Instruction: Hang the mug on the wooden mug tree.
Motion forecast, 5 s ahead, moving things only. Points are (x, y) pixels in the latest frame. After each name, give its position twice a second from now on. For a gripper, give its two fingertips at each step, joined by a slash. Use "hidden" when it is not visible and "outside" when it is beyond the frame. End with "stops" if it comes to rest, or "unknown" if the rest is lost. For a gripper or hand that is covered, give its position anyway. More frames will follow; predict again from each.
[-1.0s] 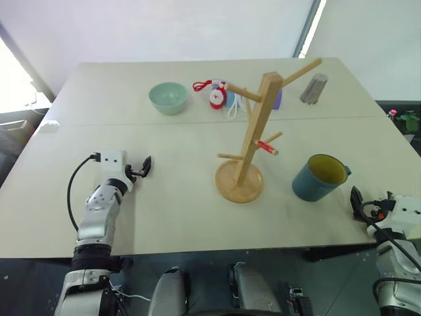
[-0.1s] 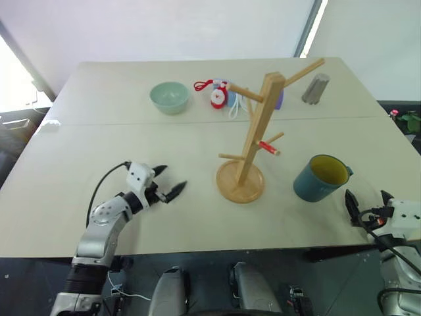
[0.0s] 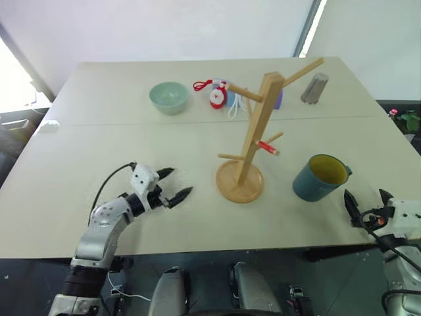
blue mug with yellow interior: (321, 178) (321, 178) (316, 176) (306, 179) (296, 185) (285, 190) (273, 185) (262, 178) (255, 172) (262, 171) (258, 169)
left gripper: (175, 169)/(193, 187) (195, 182)/(209, 206) (196, 182)/(210, 207) (197, 180)/(211, 206) (197, 178)/(211, 204) (197, 176)/(211, 201) (202, 169)/(213, 197) (207, 160)/(217, 191) (208, 154)/(219, 185) (200, 152)/(213, 178) (184, 148)/(201, 167)
right gripper: (345, 189)/(380, 189) (337, 184)/(368, 178) (328, 179)/(356, 170) (320, 176)/(339, 168) (311, 174)/(322, 166) (303, 171)/(305, 165) (291, 165)/(293, 158) (282, 157)/(284, 150) (278, 153)/(281, 144) (294, 157)/(315, 140) (307, 166)/(338, 151)

